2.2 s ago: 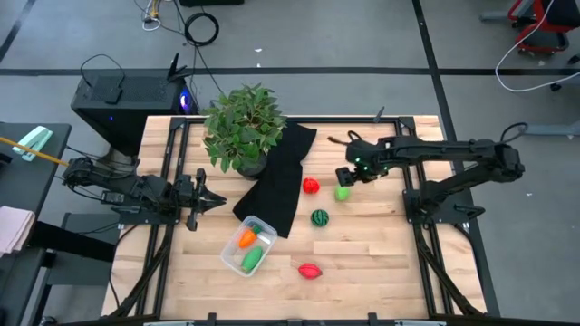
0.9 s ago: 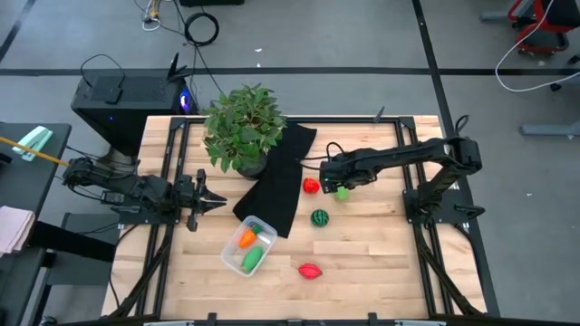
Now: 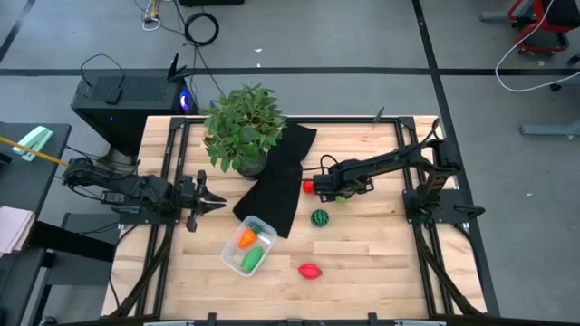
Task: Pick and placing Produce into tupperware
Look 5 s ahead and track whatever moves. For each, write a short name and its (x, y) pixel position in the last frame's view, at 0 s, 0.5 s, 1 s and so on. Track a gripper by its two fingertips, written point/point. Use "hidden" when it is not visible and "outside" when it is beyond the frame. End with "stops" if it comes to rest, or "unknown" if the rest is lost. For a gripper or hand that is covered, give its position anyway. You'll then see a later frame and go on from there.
light green toy lime: (342, 193) (342, 193) (342, 193) (342, 193) (342, 193) (344, 194) (344, 192) (341, 188) (338, 184) (315, 194) (292, 204)
robot's right gripper: (335, 195)/(354, 191) (334, 191)/(352, 187) (333, 193)/(351, 189) (334, 194)/(350, 190) (336, 194)/(348, 191) (336, 194)/(347, 190) (339, 193)/(350, 189) (339, 194)/(350, 190) (330, 185)/(341, 179) (304, 184)/(314, 177) (276, 207)/(284, 197)

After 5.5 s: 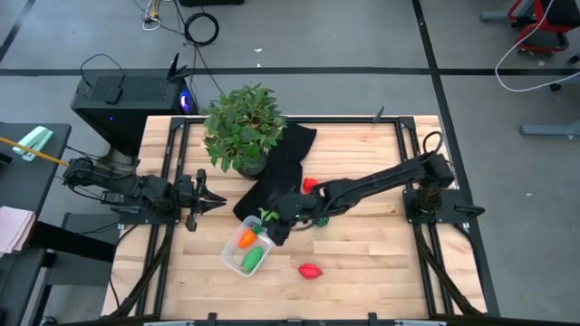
light green toy lime: (269, 215) (268, 223) (266, 231) (266, 236) (266, 237) (264, 238) stops
robot's right gripper: (262, 225)/(268, 213) (246, 241)/(251, 228) (247, 243)/(252, 231) (250, 243)/(255, 231) (250, 244)/(255, 232) (249, 246)/(255, 231) (246, 231)/(249, 213) (275, 202)/(279, 182) (326, 207)/(323, 187) (321, 177)/(324, 161) (307, 179)/(314, 162)

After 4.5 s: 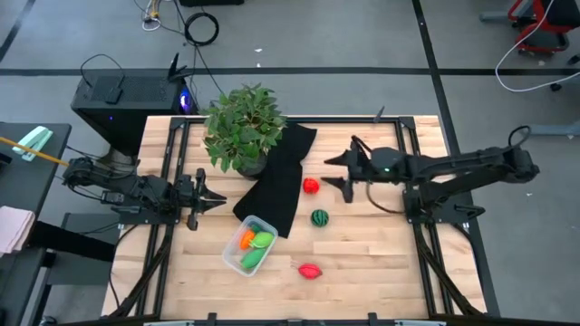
robot's right gripper: (321, 177)/(324, 161) (307, 179)/(314, 162) (304, 181)/(317, 167) (303, 183)/(319, 172) (300, 182)/(314, 169) (297, 181)/(312, 169) (299, 187)/(317, 175) (302, 190)/(319, 178) (302, 197)/(319, 186) (302, 194)/(318, 182) (302, 192)/(317, 182)

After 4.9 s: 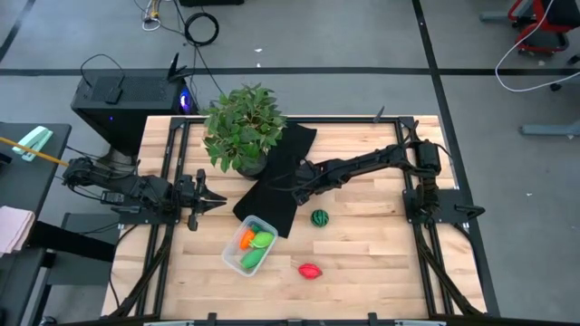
red toy bell pepper: hidden hidden hidden hidden (291, 191) (276, 209) (258, 224) (250, 233) (250, 237) (248, 241) (246, 245)
robot's right gripper: (302, 193)/(318, 182) (304, 191)/(316, 183) (304, 191)/(316, 183) (302, 192)/(313, 183) (286, 199)/(294, 188) (270, 221)/(275, 207) (252, 238)/(255, 222) (247, 248)/(249, 233) stops

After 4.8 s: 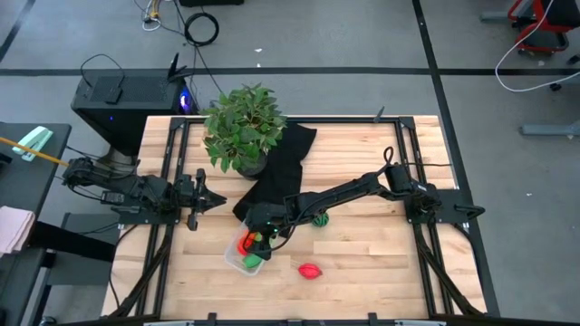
robot's right gripper: (246, 251)/(249, 234) (253, 237)/(252, 216) (302, 205)/(308, 184) (330, 229)/(324, 206) (321, 187)/(328, 167) (317, 195)/(331, 182) (315, 217)/(333, 204) (312, 217)/(331, 207) (310, 222)/(330, 213) (312, 224)/(331, 215) (312, 226)/(331, 217)

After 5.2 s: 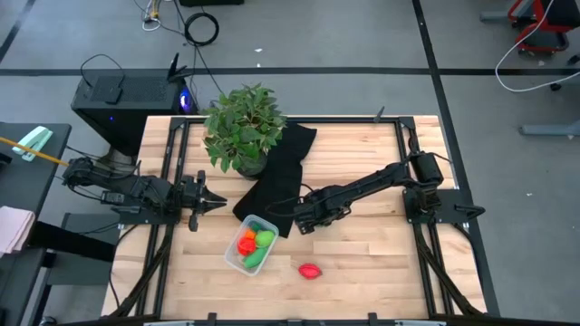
striped toy watermelon: (319, 218) (319, 218) (319, 218) (319, 218) hidden hidden hidden (258, 230) (256, 235) (256, 239) (259, 241)
robot's right gripper: (311, 227)/(330, 218) (308, 223)/(327, 215) (310, 222)/(324, 216) (310, 223)/(324, 216) (303, 223)/(316, 213) (285, 212)/(295, 199) (264, 224)/(271, 208) (253, 241)/(259, 226) (249, 249)/(253, 234) (249, 248)/(255, 229) (247, 243)/(251, 224)

